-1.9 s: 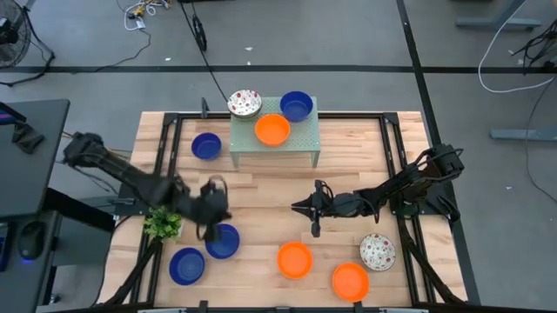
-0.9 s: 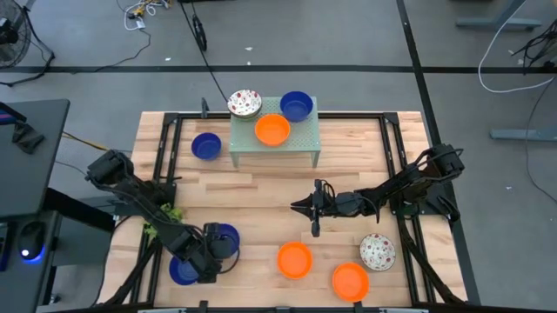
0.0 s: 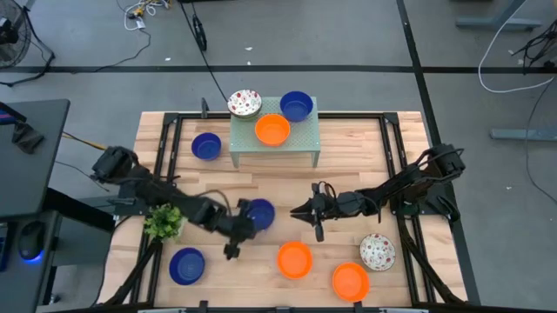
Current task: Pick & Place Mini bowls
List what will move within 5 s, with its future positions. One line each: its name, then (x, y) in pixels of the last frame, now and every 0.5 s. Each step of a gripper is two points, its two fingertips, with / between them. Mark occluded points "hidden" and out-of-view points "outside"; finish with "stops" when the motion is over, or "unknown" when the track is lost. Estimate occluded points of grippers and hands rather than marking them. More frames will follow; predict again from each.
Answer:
blue bowl: (258, 215) (276, 203) (280, 198) (284, 198) (300, 197) (304, 159) (300, 116) (298, 100) (296, 103) stops
robot's left gripper: (255, 231)/(255, 231) (270, 218)/(270, 219) (275, 214)/(274, 214) (278, 211)/(277, 212) (272, 203)/(270, 214) (264, 208)/(264, 217) (259, 200)/(260, 208) stops
robot's right gripper: (290, 215)/(290, 211) (285, 223)/(282, 211) (288, 215)/(285, 207) (289, 213)/(289, 213) (303, 217)/(303, 217) (307, 184)/(307, 184) (292, 112)/(292, 112) (294, 112)/(294, 112) (292, 114)/(292, 113) (290, 116)/(292, 109) (290, 157)/(290, 151)

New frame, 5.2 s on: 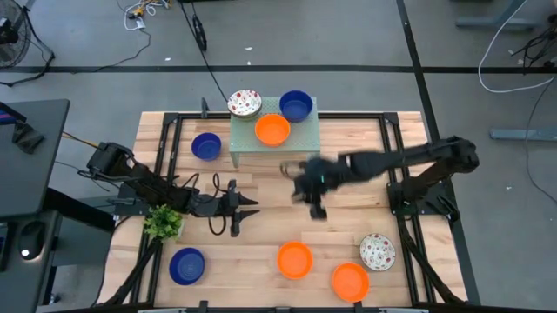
orange bowl: (294, 260) (294, 260) (292, 247) (286, 216) (280, 184) (275, 148) (272, 124) stops
robot's left gripper: (259, 204)/(259, 211) (263, 212)/(263, 220) (265, 222)/(265, 230) (265, 225)/(264, 233) (265, 221)/(265, 229) (263, 209)/(263, 216) (262, 203)/(263, 210) (262, 204)/(263, 211) (262, 204)/(263, 211) (261, 215)/(261, 223) (225, 252)/(226, 258)
robot's right gripper: (293, 202)/(292, 197) (306, 271)/(304, 266) (301, 284)/(297, 273) (299, 275)/(298, 272) (293, 252)/(293, 252) (271, 148)/(271, 148) (271, 142)/(271, 141) (271, 142)/(271, 140) (269, 144)/(269, 134) (286, 213)/(284, 205) (287, 246)/(284, 240)

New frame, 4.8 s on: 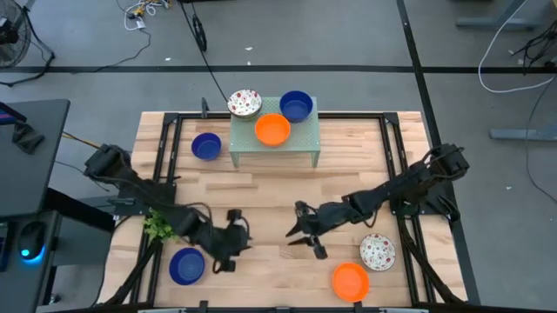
blue bowl: (187, 266) (187, 266) (187, 266) (188, 264) (220, 255) (253, 245) (285, 236) (295, 216) (299, 152) (297, 107) (295, 102)
robot's left gripper: (252, 240)/(251, 247) (197, 276)/(199, 281) (192, 277)/(192, 290) (195, 278)/(195, 284) (241, 273)/(241, 273) (275, 251)/(274, 252) (276, 250)/(276, 250) (274, 227)/(272, 236) (268, 221)/(267, 231) (268, 214)/(267, 224) (268, 215)/(267, 225)
robot's right gripper: (288, 243)/(286, 236) (288, 250)/(286, 244) (287, 247)/(285, 242) (287, 247)/(285, 242) (292, 257)/(289, 252) (291, 255)/(286, 244) (293, 250)/(290, 243) (298, 237)/(298, 237) (298, 174)/(298, 174) (288, 115)/(288, 115) (291, 113)/(291, 112)

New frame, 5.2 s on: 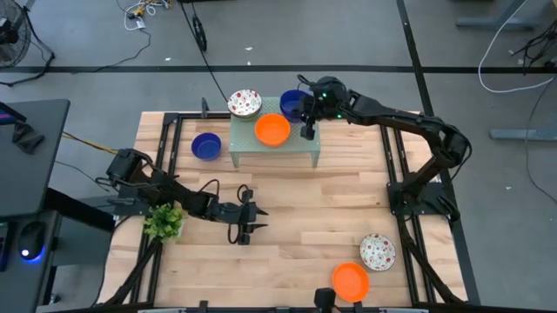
white floral bowl: (378, 252) (378, 252) (378, 252) (378, 252) (378, 252) (378, 252) (378, 252) (377, 250) (375, 246) (374, 245) (330, 225)
orange bowl: (350, 282) (350, 282) (350, 282) (350, 282) (350, 282) (350, 282) (350, 282) (350, 282) (350, 282) (350, 282) (342, 292)
robot's left gripper: (268, 215)/(267, 225) (267, 216)/(267, 226) (234, 195)/(236, 204) (213, 175)/(217, 183) (219, 174)/(223, 183) (222, 174)/(226, 182) (223, 174)/(227, 182) (224, 173)/(228, 181) (227, 173)/(231, 181) (227, 173)/(231, 181) (247, 178)/(249, 189)
robot's right gripper: (292, 113)/(292, 111) (291, 116)/(293, 108) (298, 199)/(297, 194) (310, 221)/(310, 218) (339, 254)/(338, 252) (365, 256)/(363, 250) (386, 246)/(385, 240) (375, 249)/(373, 238) (364, 237)/(362, 228) (367, 233)/(365, 226) (332, 217)/(332, 216)

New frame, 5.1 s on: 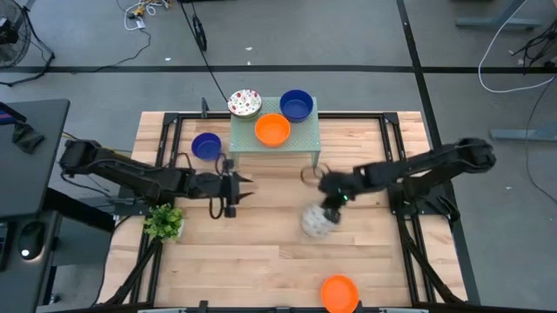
white floral bowl: (319, 220) (301, 201) (299, 199) (298, 200) (298, 203) (297, 203) (294, 202) (280, 170) (263, 132) (249, 100) (245, 98)
robot's left gripper: (253, 182)/(253, 192) (283, 202)/(278, 215) (293, 208)/(287, 216) (288, 210)/(287, 210) (288, 207)/(283, 214) (285, 212)/(285, 213) (284, 215)/(284, 215) (276, 199)/(276, 199) (265, 172)/(265, 172) (246, 113)/(246, 113) (244, 111)/(244, 111)
robot's right gripper: (321, 207)/(321, 207) (308, 189)/(309, 189) (305, 190)/(305, 189) (302, 188)/(302, 188) (302, 190)/(302, 189) (302, 189)/(302, 189) (300, 186)/(301, 182) (316, 203)/(317, 198) stops

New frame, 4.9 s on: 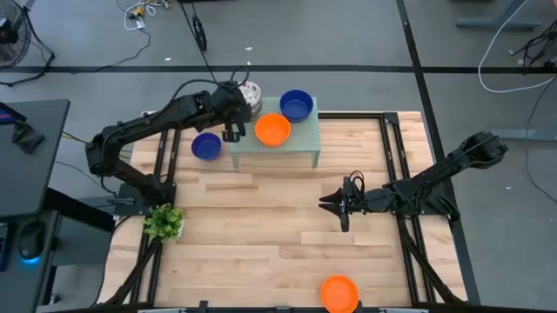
orange bowl: (339, 295) (339, 295) (339, 295) (339, 295) (339, 295) (339, 295) (339, 295) (337, 293) (323, 277) (306, 257) (289, 237)
robot's left gripper: (244, 110)/(244, 110) (243, 112)/(243, 112) (243, 113)/(243, 114) (242, 107)/(242, 118) (263, 162)/(261, 175) (277, 228)/(274, 239) (275, 245)/(273, 255) (277, 243)/(275, 254) (278, 247)/(275, 258) (279, 250)/(274, 262) (279, 240)/(275, 249)
robot's right gripper: (319, 205)/(319, 200) (319, 205)/(319, 200) (319, 206)/(319, 201) (319, 206)/(319, 201) (319, 210)/(320, 204) (331, 261)/(328, 254) (333, 281)/(329, 270) (333, 277)/(333, 276) (306, 235)/(306, 235) (297, 220)/(297, 219) (294, 220)/(294, 220)

